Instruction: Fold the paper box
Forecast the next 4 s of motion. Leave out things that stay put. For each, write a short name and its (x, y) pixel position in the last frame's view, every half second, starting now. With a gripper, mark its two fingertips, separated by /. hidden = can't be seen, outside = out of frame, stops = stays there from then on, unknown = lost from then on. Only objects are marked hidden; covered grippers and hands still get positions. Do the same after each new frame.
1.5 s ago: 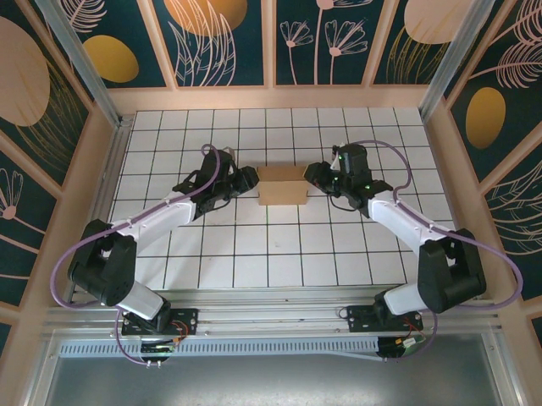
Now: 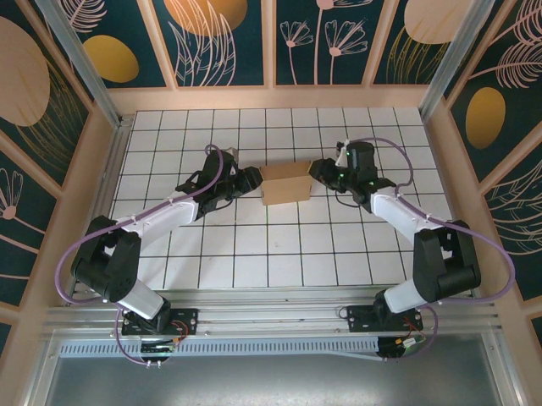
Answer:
brown cardboard box: (285, 183) (285, 183) (284, 201) (285, 208) (268, 187) (240, 151) (232, 140) stops
robot's left gripper: (249, 182)/(259, 177) (249, 183)/(260, 178) (251, 221)/(259, 218) (246, 207)/(259, 201) (253, 194)/(260, 190) (215, 154)/(223, 148) (203, 140)/(212, 133) (165, 184)/(185, 175) (140, 187)/(170, 178)
robot's right gripper: (310, 170)/(315, 173) (312, 174)/(312, 175) (311, 202)/(314, 206) (316, 207)/(325, 214) (299, 199)/(304, 203) (259, 151)/(263, 156) (265, 135)/(274, 140) (376, 152)/(398, 162) (366, 184)/(392, 189)

